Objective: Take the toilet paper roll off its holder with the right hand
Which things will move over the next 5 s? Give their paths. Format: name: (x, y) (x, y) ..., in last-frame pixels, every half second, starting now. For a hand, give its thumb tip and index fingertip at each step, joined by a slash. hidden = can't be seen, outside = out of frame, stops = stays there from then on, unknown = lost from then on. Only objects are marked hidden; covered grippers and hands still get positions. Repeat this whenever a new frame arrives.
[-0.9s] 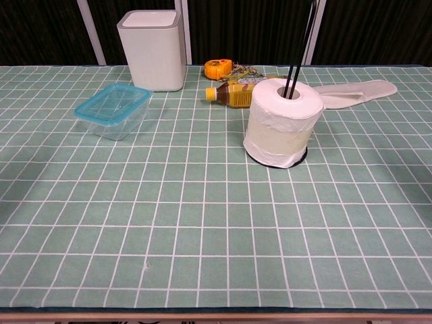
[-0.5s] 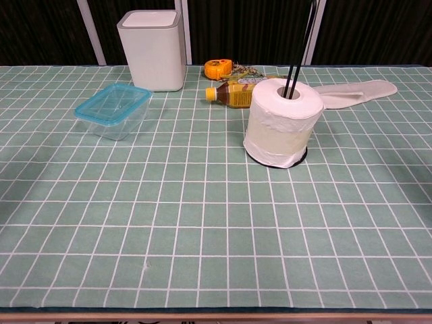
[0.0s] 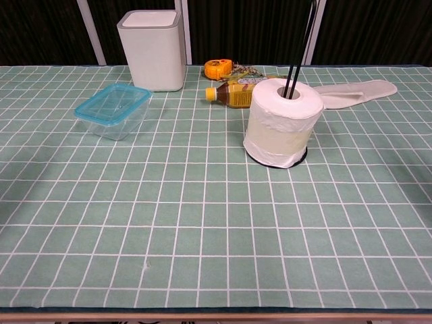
white toilet paper roll: (282, 123) (282, 123) (282, 123) (282, 123) (282, 123) (281, 123) (279, 121) (278, 102) (293, 35) hidden hidden
black wire roll holder: (285, 111) (285, 111) (285, 111) (285, 111) (285, 111) (284, 111) (283, 110) (279, 109) (274, 107) stops
right robot hand: outside outside outside (338, 130)/(345, 90) (303, 137)/(311, 99) (284, 131)/(293, 96) (275, 126)/(284, 94) (274, 106)/(286, 75) (294, 25)/(305, 14) outside outside

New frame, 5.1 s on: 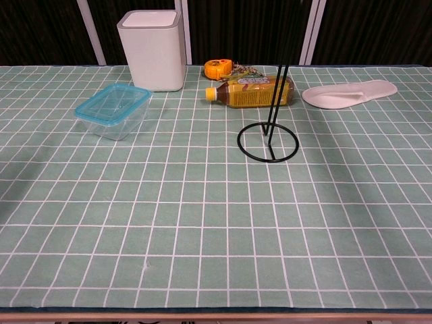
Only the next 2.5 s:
white toilet paper roll: hidden (416, 72) (362, 151) (303, 171) (291, 184) (287, 190)
right robot hand: outside outside (379, 168)/(385, 114) (314, 189)/(319, 128) (327, 178)/(313, 110) outside

